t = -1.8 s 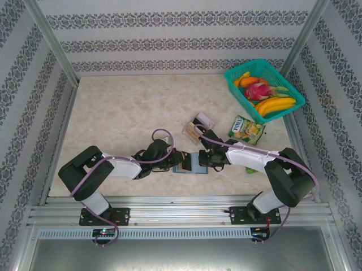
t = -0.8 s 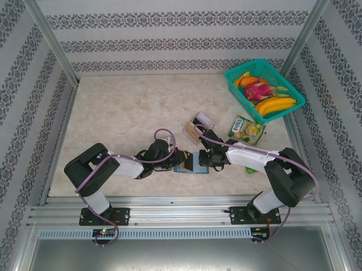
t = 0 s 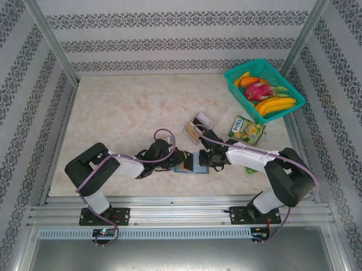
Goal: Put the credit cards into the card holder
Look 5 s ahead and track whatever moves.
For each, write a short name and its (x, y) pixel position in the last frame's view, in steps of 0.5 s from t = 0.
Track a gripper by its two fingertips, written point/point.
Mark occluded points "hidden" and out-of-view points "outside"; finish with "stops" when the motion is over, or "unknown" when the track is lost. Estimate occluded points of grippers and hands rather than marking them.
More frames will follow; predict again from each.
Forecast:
blue card holder: (191, 163) (192, 163) (192, 163) (193, 163) (193, 164) (194, 164) (196, 164) (198, 164) (198, 164) (199, 165) (192, 168)
black credit card: (188, 161) (188, 161) (189, 161) (191, 161) (193, 161) (194, 162) (196, 162) (199, 163) (203, 164) (206, 164) (199, 166)
robot's left gripper: (186, 157)/(186, 157) (186, 157)/(186, 157) (186, 158)/(187, 158) (188, 159)/(188, 159) (190, 157)/(191, 157) (191, 158)/(191, 158) (192, 160)/(195, 159) (194, 160)/(196, 160) (199, 161)/(201, 160) (202, 162)/(205, 160) (186, 159)/(193, 156)
robot's right gripper: (203, 162)/(206, 162) (203, 162)/(206, 162) (204, 162)/(207, 162) (204, 162)/(207, 162) (204, 162)/(207, 162) (204, 162)/(208, 163) (206, 160)/(209, 161) (210, 162)/(214, 163) (210, 163)/(214, 164) (211, 163)/(214, 164) (204, 163)/(207, 163)

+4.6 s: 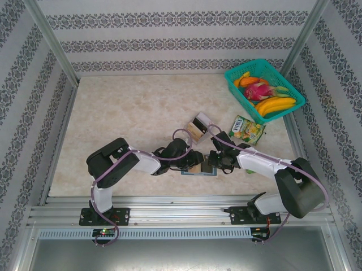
blue card holder: (199, 165) (191, 169) stops
black credit card: (206, 164) (197, 166) stops
gold credit card: (193, 132) (193, 132) (193, 132) (193, 132) (193, 132) (193, 132) hidden hidden hidden hidden (207, 157)
robot's left gripper: (201, 162)/(205, 160) (181, 157)/(189, 153) (166, 148)/(174, 142) (181, 128)/(187, 122) (183, 130)/(188, 125) (183, 130)/(187, 126) (183, 130)/(187, 126) (183, 130)/(187, 126) (183, 130)/(187, 126) (178, 127)/(183, 122) (172, 157)/(178, 153)
robot's right gripper: (211, 163)/(214, 164) (201, 162)/(205, 163) (200, 142)/(205, 142) (196, 131)/(201, 129) (195, 130)/(200, 127) (195, 131)/(199, 128) (196, 130)/(200, 127) (196, 129)/(199, 127) (197, 126)/(197, 126) (199, 124)/(199, 124) (209, 157)/(210, 157)

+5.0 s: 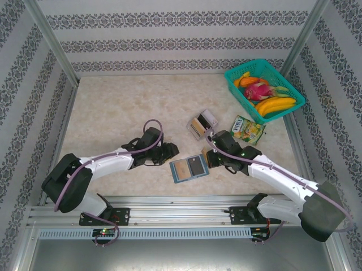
gold credit card: (207, 157) (207, 160) (207, 161) (207, 161) (206, 161) (205, 161) (204, 161) (196, 163) stops
robot's left gripper: (172, 157)/(178, 153) (169, 166)/(176, 162) (171, 169)/(177, 166) (172, 169)/(177, 166) (172, 169)/(177, 166) (172, 169)/(178, 166) (173, 169)/(178, 166) (170, 166)/(177, 162) (166, 165)/(175, 160) (172, 165)/(181, 161) (175, 167)/(181, 165)
robot's right gripper: (209, 157)/(210, 156) (209, 161)/(209, 161) (207, 161)/(207, 161) (210, 162)/(211, 162) (208, 162)/(209, 162) (205, 162)/(206, 162) (204, 161)/(204, 161) (192, 163)/(192, 163) (200, 160)/(200, 160) (195, 163)/(196, 164) (198, 163)/(198, 163)

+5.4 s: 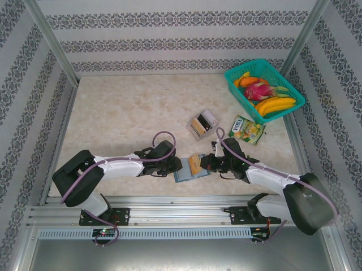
gold credit card: (195, 164) (194, 165) (193, 166) (191, 167) (188, 167) (187, 167) (187, 167) (186, 168) stops
robot's right gripper: (199, 164)/(199, 164) (198, 165)/(198, 165) (197, 167)/(197, 167) (196, 167)/(196, 167) (192, 168)/(192, 168) (193, 164)/(198, 165) (192, 166)/(194, 167) (187, 167)/(188, 167) (189, 165)/(192, 165) (187, 166)/(188, 166) (194, 156)/(200, 155)

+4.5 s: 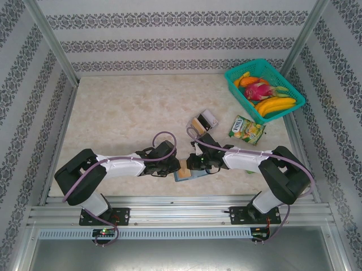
robot's left gripper: (175, 168)/(178, 167) (173, 167)/(177, 166) (171, 167)/(175, 165) (169, 167)/(175, 165) (169, 169)/(177, 166) (170, 171)/(178, 168) (174, 168)/(179, 166) (182, 163)/(187, 160) (191, 163)/(195, 162) (189, 165)/(191, 165) (189, 165)/(190, 165)
robot's right gripper: (188, 166)/(189, 166) (193, 158)/(198, 157) (196, 161)/(209, 158) (202, 162)/(210, 159) (210, 164)/(211, 164) (208, 164)/(208, 164) (207, 165)/(208, 164) (207, 164)/(207, 164) (205, 161)/(206, 162) (197, 160)/(200, 161) (193, 160)/(196, 161)

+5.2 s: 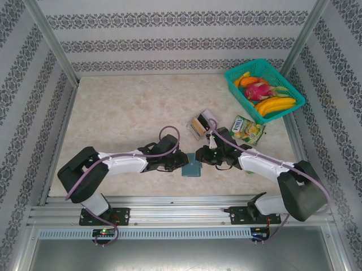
robot's right gripper: (196, 157)/(199, 158) (203, 161)/(205, 162) (199, 165)/(201, 165) (195, 163)/(197, 164) (196, 165)/(198, 165) (195, 165)/(196, 165) (193, 165)/(195, 165) (194, 164)/(195, 165) (194, 163)/(195, 163) (196, 163)/(197, 163) (194, 166)/(195, 166)

